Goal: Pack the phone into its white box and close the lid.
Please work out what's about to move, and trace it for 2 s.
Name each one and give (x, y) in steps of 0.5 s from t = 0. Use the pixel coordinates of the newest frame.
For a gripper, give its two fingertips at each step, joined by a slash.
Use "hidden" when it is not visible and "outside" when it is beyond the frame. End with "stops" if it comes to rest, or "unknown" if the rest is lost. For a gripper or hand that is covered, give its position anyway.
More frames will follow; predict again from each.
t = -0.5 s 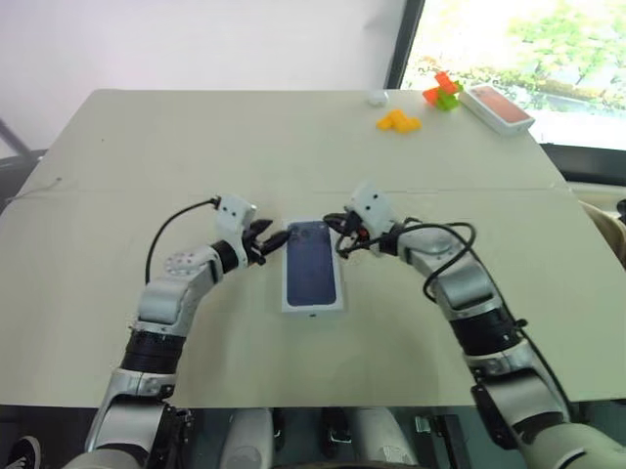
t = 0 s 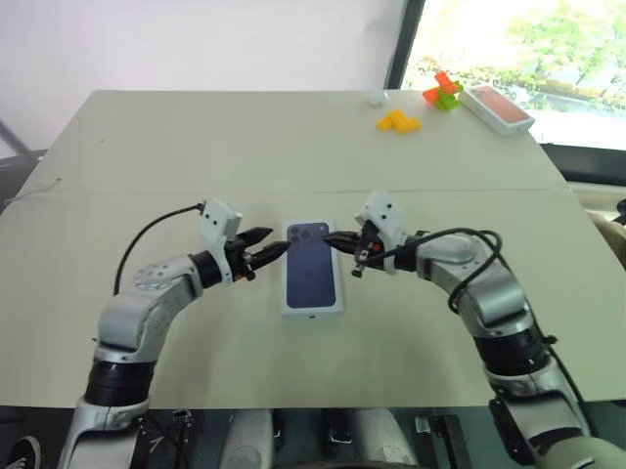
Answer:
left gripper: (273, 230)/(291, 243) (275, 265)/(291, 281) (266, 234)/(285, 245) (223, 221)/(256, 241) (172, 245)/(203, 268)
right gripper: (326, 235)/(324, 239) (331, 278)/(329, 281) (328, 231)/(326, 234) (354, 222)/(344, 238) (400, 226)/(385, 266)

